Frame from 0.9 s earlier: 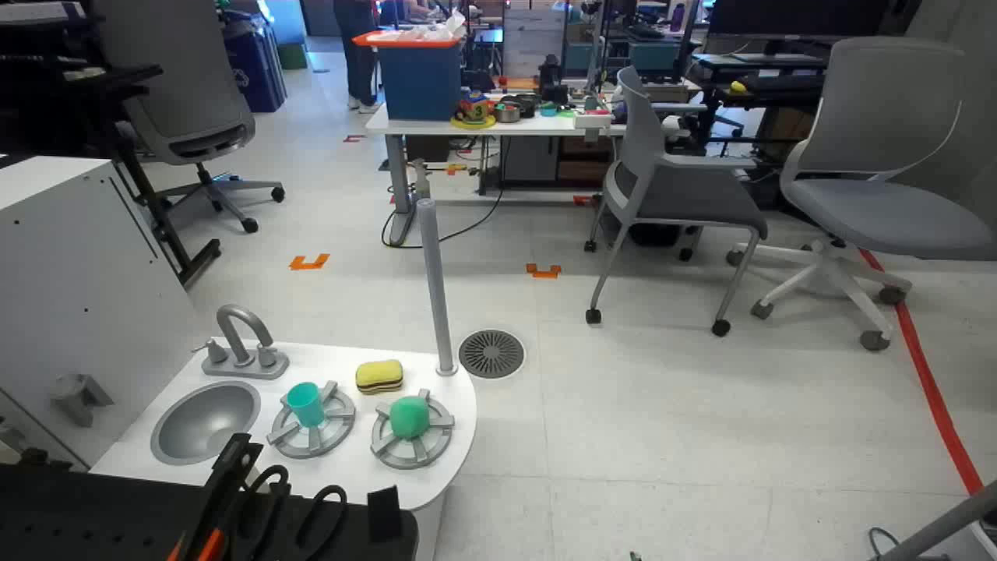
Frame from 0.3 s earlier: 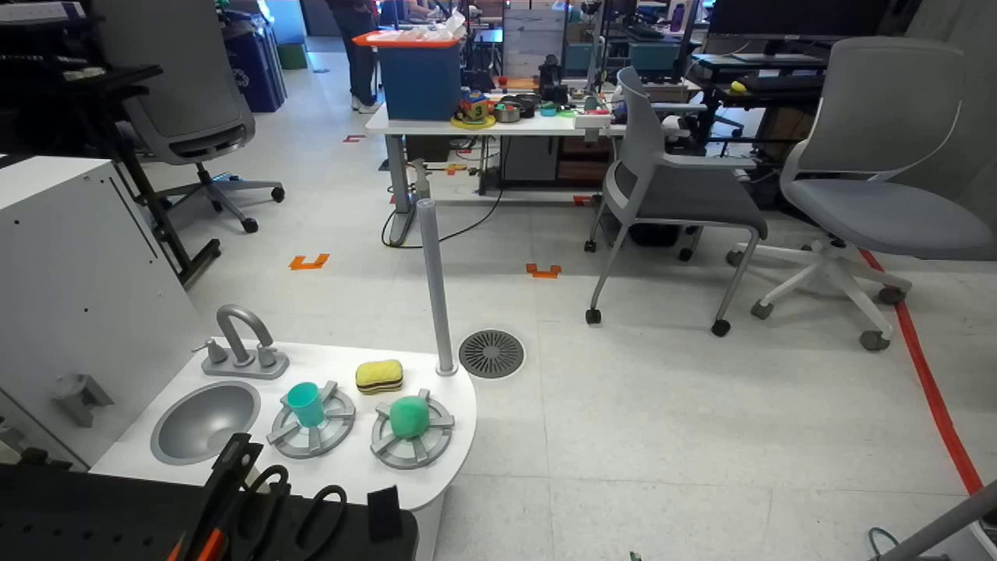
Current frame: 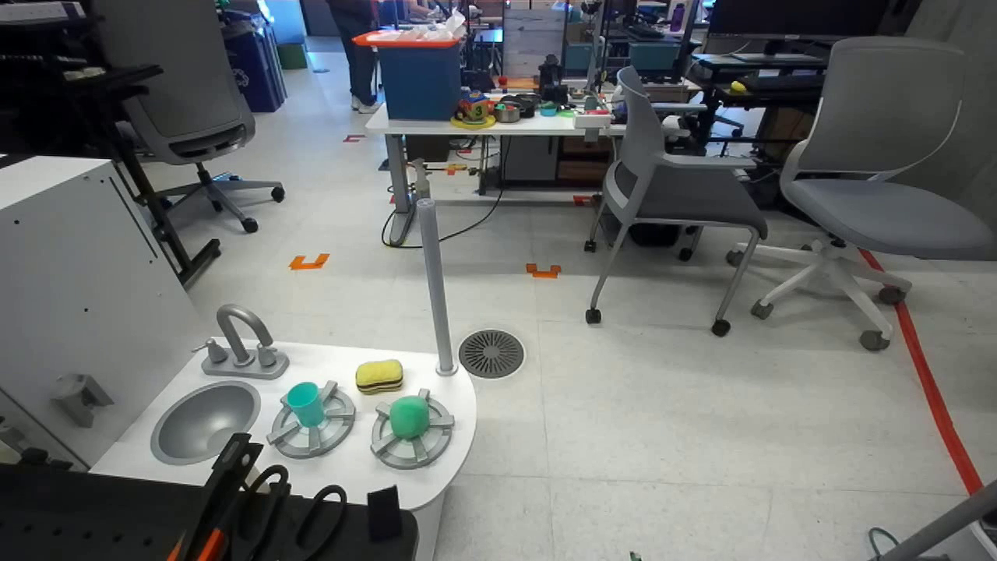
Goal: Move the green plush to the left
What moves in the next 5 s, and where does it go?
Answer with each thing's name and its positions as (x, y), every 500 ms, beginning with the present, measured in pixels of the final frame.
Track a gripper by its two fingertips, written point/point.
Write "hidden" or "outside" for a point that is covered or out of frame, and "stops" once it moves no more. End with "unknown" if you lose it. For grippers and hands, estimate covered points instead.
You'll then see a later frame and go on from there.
green plush ball: (410, 416) (410, 416) (410, 416) (410, 416) (410, 416) (410, 416) (404, 422) (376, 438) (354, 457) (355, 463) (356, 468)
robot gripper: outside (17, 180)/(112, 206) (227, 257)/(312, 280) (287, 317)/(359, 337) (347, 376)/(407, 393) (389, 418)/(437, 431) (390, 424)/(420, 432) (364, 438)/(394, 445) (339, 458)/(371, 466) (335, 465)/(376, 474) (330, 473)/(380, 483)

